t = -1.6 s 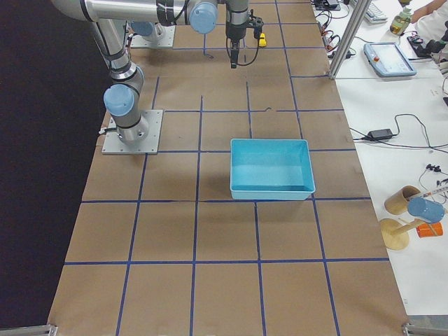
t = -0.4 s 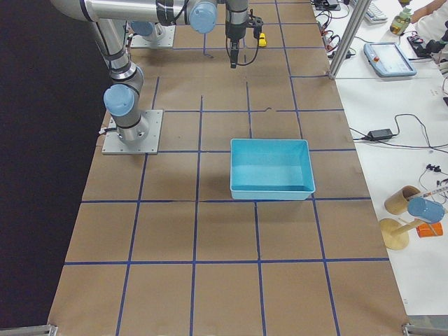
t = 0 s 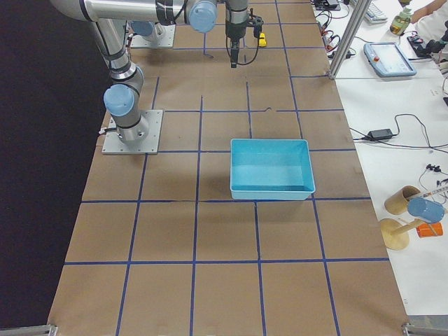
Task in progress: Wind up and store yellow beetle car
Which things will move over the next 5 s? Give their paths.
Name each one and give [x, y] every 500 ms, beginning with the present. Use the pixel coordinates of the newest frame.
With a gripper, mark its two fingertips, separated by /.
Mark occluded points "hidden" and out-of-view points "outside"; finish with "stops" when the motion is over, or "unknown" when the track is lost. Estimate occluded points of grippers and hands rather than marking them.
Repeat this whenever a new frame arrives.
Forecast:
robot's left gripper: outside outside outside outside outside [248, 3]/[238, 8] [259, 17]/[245, 19] [267, 27]/[252, 27] [268, 35]/[254, 35] [268, 38]/[254, 38] [266, 39]/[259, 39]

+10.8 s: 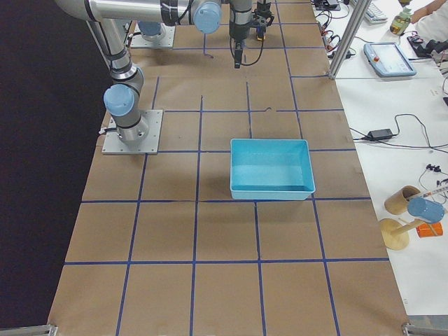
yellow beetle toy car: [260, 34] [264, 58] [267, 82] [270, 104] [270, 108] [271, 112] stops
robot's left gripper: [265, 33]/[258, 33] [269, 25]/[255, 26] [264, 7]/[250, 11] outside outside stops
robot's right gripper: [238, 54]/[237, 68] [238, 54]/[237, 68] [238, 55]/[238, 69] [239, 55]/[238, 69] [238, 55]/[238, 69] [235, 57]/[242, 70] [231, 58]/[247, 67] [242, 64]/[262, 69] [257, 80]/[276, 83] [263, 94]/[282, 95] [266, 108]/[283, 106]

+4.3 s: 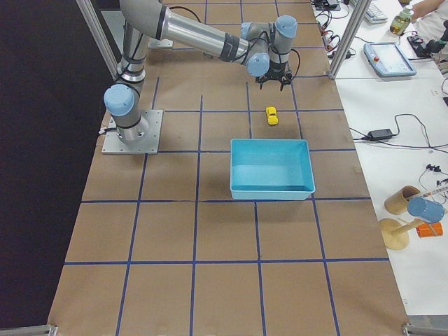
yellow beetle toy car: [272, 116] [272, 116] [272, 116] [272, 115] [275, 112] [278, 108] [279, 111] [272, 139] [267, 163] [266, 172] [264, 172]
robot's right gripper: [261, 89]/[280, 90] [265, 104]/[284, 102] [265, 111]/[283, 110] [264, 114]/[281, 114] [265, 116]/[278, 116] [271, 113]/[279, 113] [276, 109]/[286, 109] [264, 139]/[275, 141] [262, 167]/[273, 168] [261, 169]/[271, 172] [261, 167]/[265, 175]

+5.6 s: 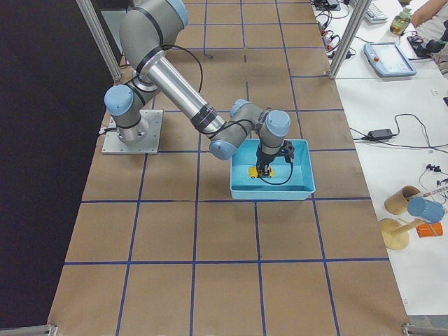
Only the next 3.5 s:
robot's right gripper: [259, 168]/[260, 177] [259, 155]/[261, 172] [261, 131]/[261, 148] [258, 77]/[256, 92] [251, 48]/[248, 61] [246, 48]/[244, 61] stops

